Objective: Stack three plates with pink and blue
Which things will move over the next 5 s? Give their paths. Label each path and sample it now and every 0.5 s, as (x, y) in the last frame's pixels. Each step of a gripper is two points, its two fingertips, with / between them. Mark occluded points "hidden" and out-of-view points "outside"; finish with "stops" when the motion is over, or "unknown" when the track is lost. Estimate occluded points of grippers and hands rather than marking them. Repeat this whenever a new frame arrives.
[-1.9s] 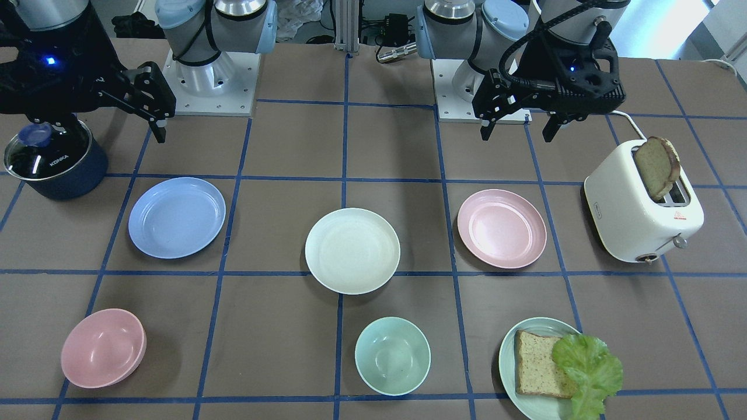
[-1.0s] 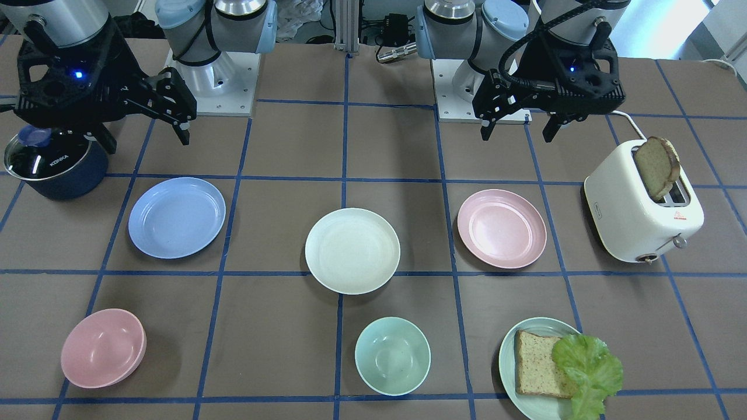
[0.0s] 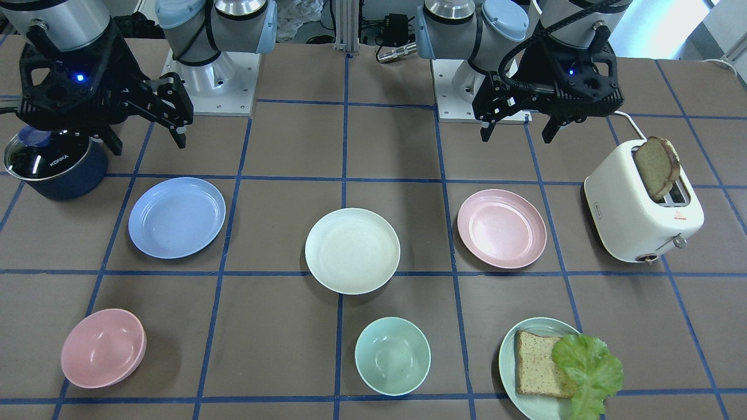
pink plate: (502, 229) (502, 229) (502, 229) (502, 229) (502, 229) (502, 228) (501, 226) (485, 233) (469, 241) (436, 246) (366, 245)
robot's left gripper: (543, 139)/(486, 138) (542, 140)/(486, 138) (523, 159)/(473, 159) (492, 191)/(451, 191) (484, 208)/(445, 208) (476, 218)/(441, 219) (460, 222)/(453, 222) (465, 232)/(463, 231) (439, 239)/(437, 238) (366, 233)/(364, 233) (323, 229)/(321, 228)
robot's right gripper: (182, 144)/(121, 150) (167, 149)/(113, 155) (132, 165)/(83, 170) (106, 188)/(61, 191) (112, 209)/(71, 211) (128, 219)/(93, 221) (134, 230)/(106, 232) (128, 232)/(102, 234) (134, 232)/(110, 234) (136, 232)/(116, 233) (134, 232)/(121, 233)

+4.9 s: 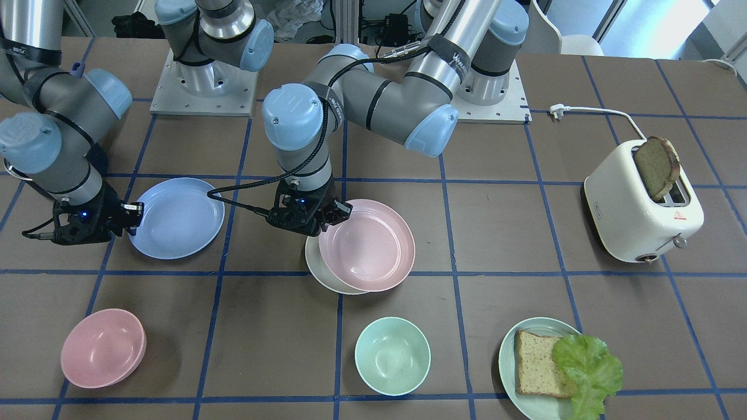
blue plate: (176, 218) (176, 221) (175, 224) (173, 228) (167, 235) (189, 243) (213, 252) (238, 260) (279, 253) (334, 241) (348, 236)
robot's left gripper: (326, 229)/(324, 229) (315, 228)/(314, 228) (315, 232)/(309, 230) (337, 239)/(302, 231) (418, 213)/(365, 208) (509, 149)/(452, 149) (528, 128)/(470, 128) (546, 138)/(489, 139) (554, 132)/(498, 135) stops
robot's right gripper: (134, 232)/(121, 233) (135, 231)/(124, 232) (134, 231)/(127, 232) (131, 233)/(127, 233) (121, 238)/(118, 238) (117, 242)/(114, 243) (128, 246)/(125, 247) (180, 252)/(177, 252) (241, 245)/(239, 245) (284, 231)/(281, 231) (306, 226)/(304, 226)

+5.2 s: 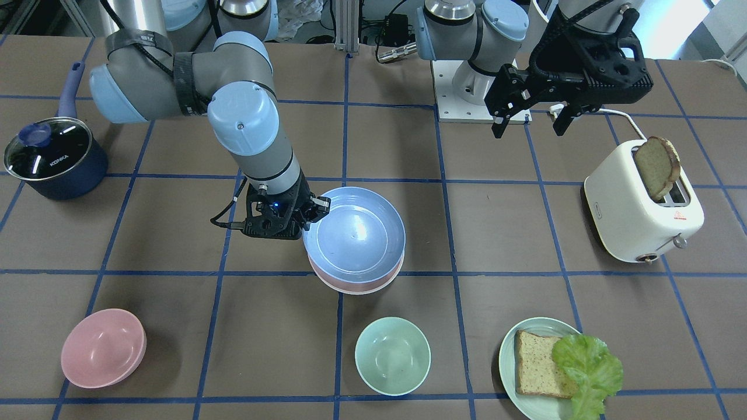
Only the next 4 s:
blue plate: (354, 234) (355, 238) (357, 242) (358, 245) stops
robot's right gripper: (308, 226)/(306, 226) (311, 229)/(308, 228) (313, 234)/(310, 234) (312, 239)/(309, 238) (323, 241)/(291, 239) (315, 246)/(275, 247) (282, 232)/(236, 235) (245, 209)/(196, 211) (220, 188)/(170, 191)

